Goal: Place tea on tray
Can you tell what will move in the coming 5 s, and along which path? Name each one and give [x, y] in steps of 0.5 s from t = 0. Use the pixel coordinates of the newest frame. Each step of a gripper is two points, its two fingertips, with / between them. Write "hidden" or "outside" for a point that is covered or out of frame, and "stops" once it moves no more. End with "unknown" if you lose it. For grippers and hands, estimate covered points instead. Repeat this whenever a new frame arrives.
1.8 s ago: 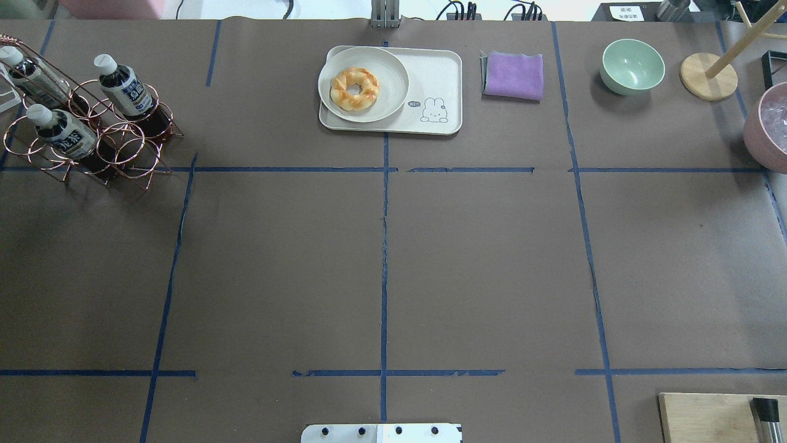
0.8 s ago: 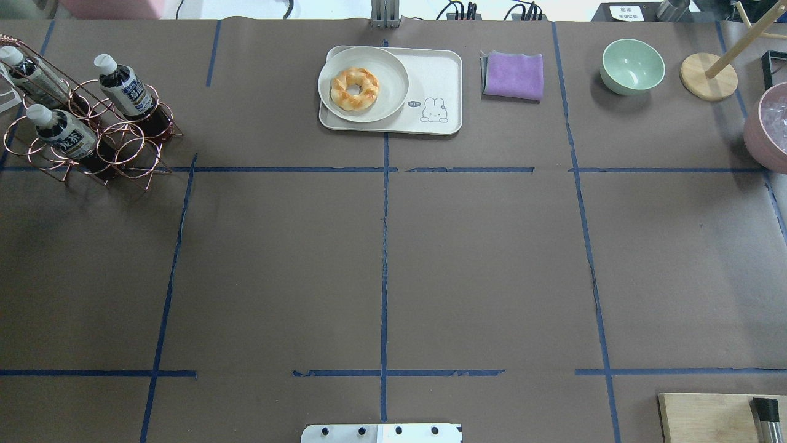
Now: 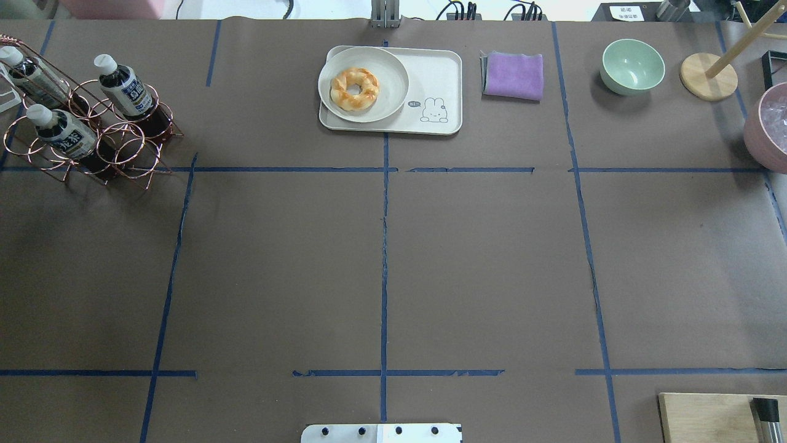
dark tea bottle with white cap: [73, 139] [73, 139] [73, 139] [73, 139] [73, 139] [73, 139] [73, 139] [81, 140] [79, 134] [65, 126] [48, 118]
robot's left gripper: outside outside outside/[14, 124] outside/[49, 113] [17, 108]/[65, 112] [25, 110]/[63, 113] [30, 110]/[59, 112] [41, 109]/[58, 110] [40, 95]/[57, 97] [23, 79]/[42, 81] [13, 69]/[33, 73]

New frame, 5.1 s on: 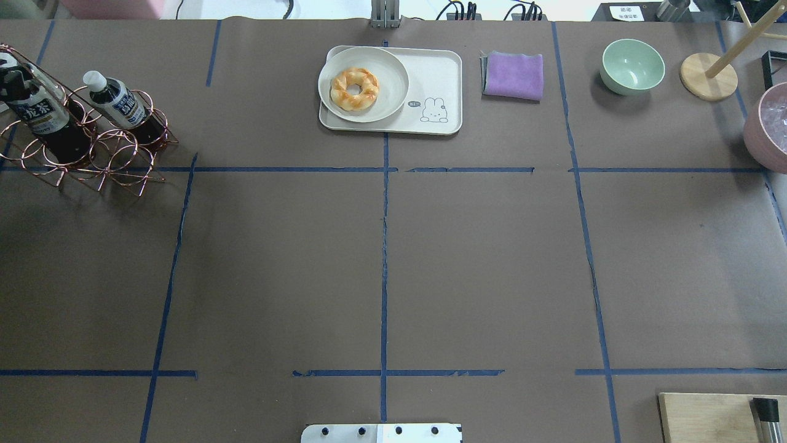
dark tea bottle with white cap: [45, 117] [42, 113] [38, 108] [26, 113] [16, 130] [25, 132] [73, 131] [148, 132] [231, 138] [291, 148] hidden
robot's left gripper: [13, 68]/[32, 72] [12, 64]/[31, 68] outside/[14, 57] outside outside outside [5, 69]/[20, 68] [99, 76]/[116, 74] [198, 88]/[218, 85] [282, 109]/[303, 107] [351, 117]/[371, 114]

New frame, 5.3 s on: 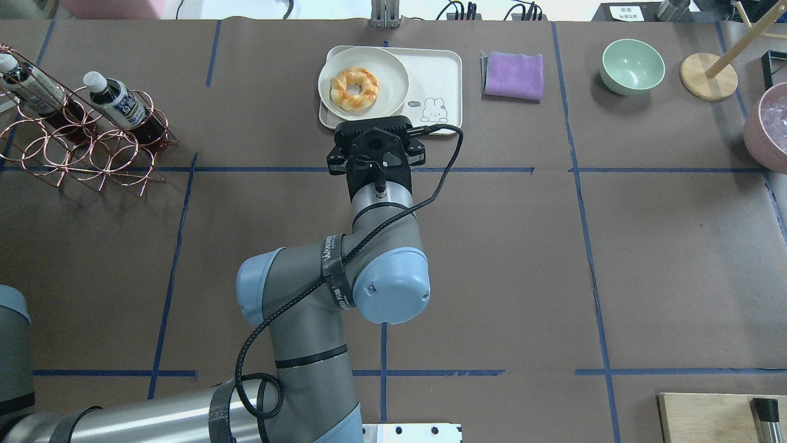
robot's left gripper: [364, 128]/[383, 126] [368, 142]/[387, 141] [366, 147]/[394, 145] [345, 138]/[404, 133] [287, 140]/[350, 138] [227, 161]/[285, 162] [133, 185]/[192, 192] [12, 173]/[73, 187] outside/[49, 181] outside/[55, 176] outside/[53, 181]
robot's right gripper: outside outside outside outside outside outside outside outside [712, 135]/[755, 131] [598, 125]/[647, 128] [498, 133]/[555, 136]

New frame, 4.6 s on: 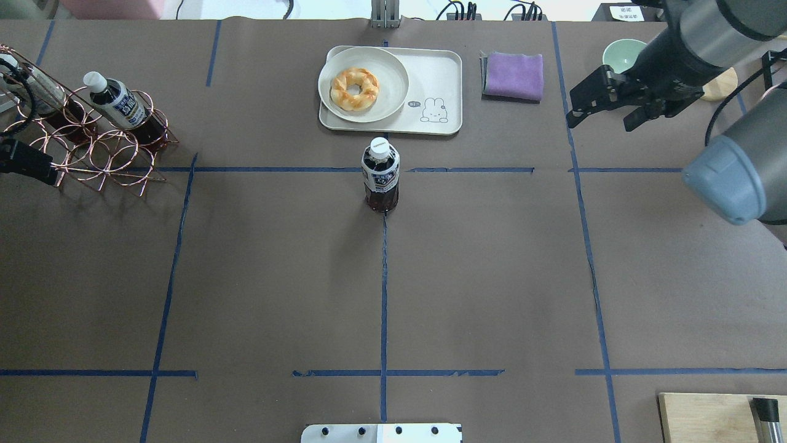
robot's right gripper: [571, 124]/[623, 127] [466, 132]/[524, 136] [372, 114]/[430, 121] [350, 128]/[400, 132] [357, 139]/[398, 141] [362, 146]/[398, 147] [364, 151]/[396, 152] [366, 151]/[393, 152] [367, 151]/[393, 152] [370, 150]/[390, 151] [367, 127]/[387, 128]

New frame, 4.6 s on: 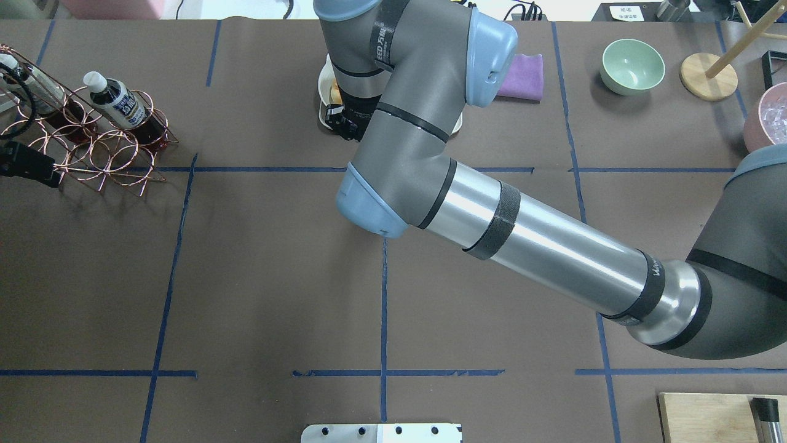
dark tea bottle with white cap: hidden hidden [405, 98] [427, 80] [447, 63] [441, 69] [432, 73] stops
robot's left gripper: outside/[56, 182] outside/[57, 183] outside/[58, 183] [1, 179]/[59, 182] [3, 177]/[61, 180] [6, 176]/[63, 179] [6, 175]/[63, 178] [7, 177]/[64, 180] [4, 181]/[61, 185] outside/[34, 194] outside
robot's right gripper: [370, 148]/[389, 149] [369, 116]/[389, 117] [392, 80]/[411, 81] [432, 46]/[451, 47] [444, 32]/[461, 33] [436, 39]/[454, 40] [415, 41]/[451, 44] [408, 2]/[460, 9] [516, 29]/[572, 24] [699, 118]/[749, 100] outside

